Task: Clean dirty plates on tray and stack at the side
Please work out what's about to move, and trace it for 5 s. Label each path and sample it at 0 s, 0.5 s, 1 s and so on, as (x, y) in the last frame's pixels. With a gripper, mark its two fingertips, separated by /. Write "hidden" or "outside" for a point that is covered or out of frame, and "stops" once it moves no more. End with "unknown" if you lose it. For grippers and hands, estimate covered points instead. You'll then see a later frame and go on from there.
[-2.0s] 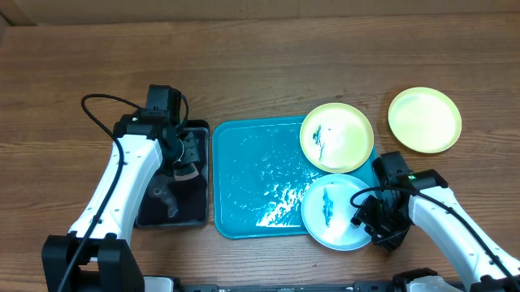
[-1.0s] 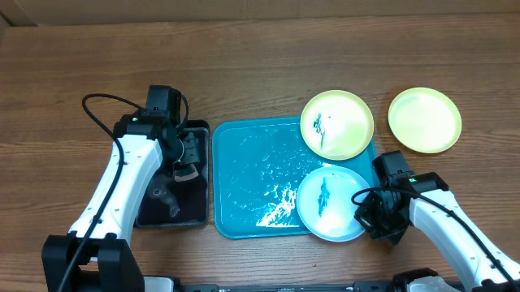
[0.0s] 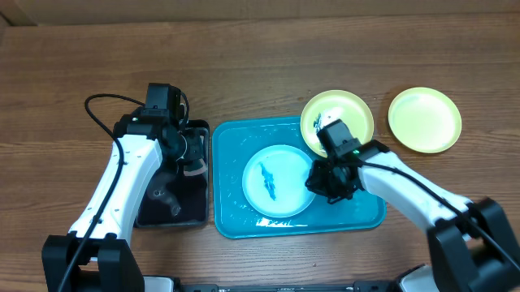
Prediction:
light blue plate: (279, 181) (274, 180) (271, 179) (272, 180) (270, 182) (261, 190) (259, 187) (260, 180) (262, 172) (267, 169) (266, 176)
pink and green sponge: (194, 166) (235, 170) (263, 176) (272, 186) (276, 195) (258, 204) (249, 200) (249, 190) (251, 172) (265, 159) (273, 165)
robot's left gripper: (191, 156)/(191, 156) (228, 154)/(229, 154) (253, 177)/(253, 177) (268, 178)/(269, 178) (281, 191)/(281, 191) (256, 198)/(256, 198) (244, 192)/(244, 192) (244, 181)/(244, 181) (249, 163)/(249, 163) (267, 156)/(267, 156) (278, 167)/(278, 167)
robot's right gripper: (315, 190)/(316, 190) (306, 188)/(306, 188) (305, 188)/(305, 188) (306, 188)/(306, 188) (306, 188)/(306, 188) (299, 192)/(299, 192) (297, 192)/(297, 192) (297, 189)/(297, 189) (299, 187)/(299, 187) stops

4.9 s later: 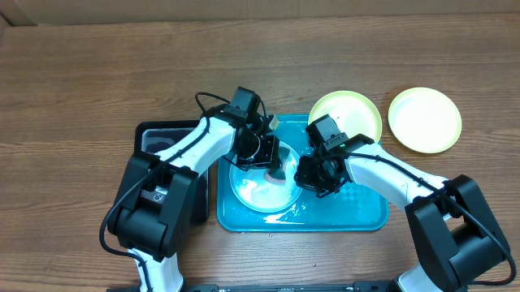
light blue plate: (266, 176) (265, 178) (265, 181) (265, 180) (265, 179) (264, 181) (264, 181) (265, 180) (273, 170) (286, 152) (294, 144)
pink and green sponge: (277, 166) (259, 162) (242, 174) (262, 178) (275, 177) (271, 182) (250, 184) (235, 164) (195, 155) (169, 157) (177, 158)
robot's left gripper: (279, 165)/(279, 165) (254, 162)/(255, 161) (239, 174)/(239, 174) (262, 177)/(262, 177) (271, 173)/(271, 173) (273, 181)/(273, 181) (239, 181)/(239, 181) (238, 141)/(238, 141) (184, 146)/(185, 146) (165, 149)/(165, 149) (171, 144)/(172, 144)
robot's right gripper: (302, 186)/(302, 186) (302, 186)/(302, 186) (302, 186)/(302, 186) (302, 186)/(302, 186) (302, 186)/(302, 186) (302, 186)/(302, 186) (301, 187)/(301, 187) (301, 187)/(301, 187) (314, 182)/(314, 182) (321, 147)/(321, 147) (335, 144)/(335, 144)

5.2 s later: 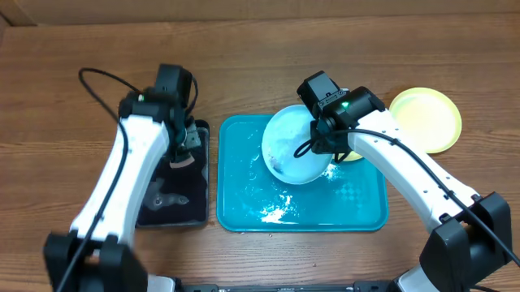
light blue plate: (297, 144) (279, 139) (268, 145) (262, 130) (270, 117) (295, 107) (322, 140) hidden (349, 136) (349, 136) (334, 130)
pink and green sponge: (182, 159) (182, 184) stops
robot's left gripper: (175, 147)/(175, 147) (177, 175)/(177, 175) (177, 173)/(177, 173) stops
robot's right gripper: (335, 143)/(335, 143) (317, 136)/(318, 136) (306, 149)/(306, 149) (295, 147)/(296, 148) (300, 128)/(300, 128) (340, 110)/(340, 110) (358, 127)/(359, 127) (367, 122)/(368, 122) (373, 114)/(373, 114) (373, 114)/(373, 113) (353, 116)/(353, 116)

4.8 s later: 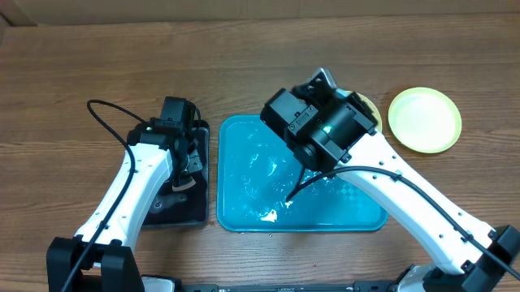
light blue plate: (338, 128) (328, 134) (303, 131) (334, 125) (420, 119) (430, 121) (428, 121) stops
robot's right gripper: (360, 110)/(360, 109) (349, 119)/(349, 119) (333, 123)/(334, 123) (374, 113)/(374, 113) (465, 141)/(465, 142) (448, 140)/(456, 151) (447, 109)/(461, 124) (384, 101)/(402, 106) (369, 112)/(386, 116) (368, 112)/(379, 115) (367, 114)/(376, 117)

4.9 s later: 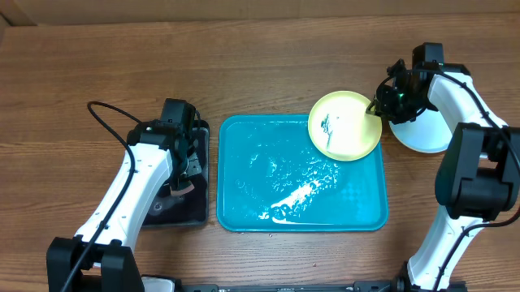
yellow plate: (344, 126) (338, 115) (321, 127) (301, 146) (285, 161) (286, 161) (287, 161) (283, 165) (277, 170) (275, 171) (275, 175)
pink and green sponge: (182, 187) (182, 187) (180, 186) (179, 184) (181, 181) (200, 167) (219, 153) (247, 155) (264, 165) (277, 173) (284, 177)
robot's left gripper: (176, 176)/(176, 175) (176, 176)/(176, 176) (176, 173)/(176, 173) (169, 177)/(169, 177) (175, 176)/(175, 176) (178, 164)/(179, 164) (206, 151)/(206, 151) (252, 153)/(252, 153) (256, 169)/(256, 169) (287, 175)/(287, 175) (270, 158)/(271, 158)
robot's right gripper: (367, 112)/(378, 115) (369, 121)/(369, 121) (353, 136)/(353, 136) (320, 161)/(321, 161) (321, 162)/(322, 162) (322, 149)/(322, 149) (324, 162)/(324, 162) (320, 166)/(321, 166) (311, 172)/(312, 172) stops

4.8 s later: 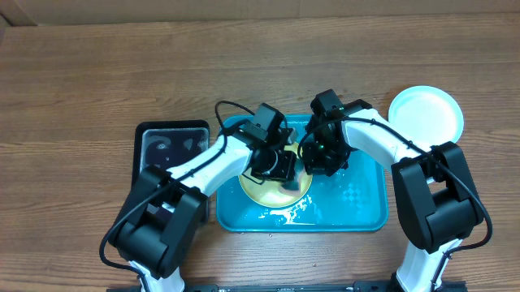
yellow plate: (275, 172) (274, 179) (274, 182) (274, 182) (274, 181) (274, 180) (281, 172) (296, 149) (310, 134) (320, 141) (329, 150)
pink and green sponge: (293, 178) (269, 177) (268, 184) (282, 189) (265, 172) (248, 154) (201, 158) (175, 173) stops
robot's left gripper: (292, 175)/(292, 175) (253, 158)/(253, 158) (262, 189)/(262, 189) (287, 181)/(287, 181) (257, 166)/(257, 166) (238, 152)/(238, 152) (195, 150)/(195, 150) (167, 166)/(167, 166) (172, 167)/(172, 167) stops
robot's right gripper: (311, 174)/(311, 174) (311, 176)/(311, 176) (310, 179)/(310, 179) (310, 180)/(310, 180) (310, 180)/(310, 180) (310, 180)/(310, 180) (315, 175)/(315, 175) (333, 146)/(333, 146) (351, 121)/(351, 121) (355, 132)/(355, 132) (355, 135)/(355, 135)

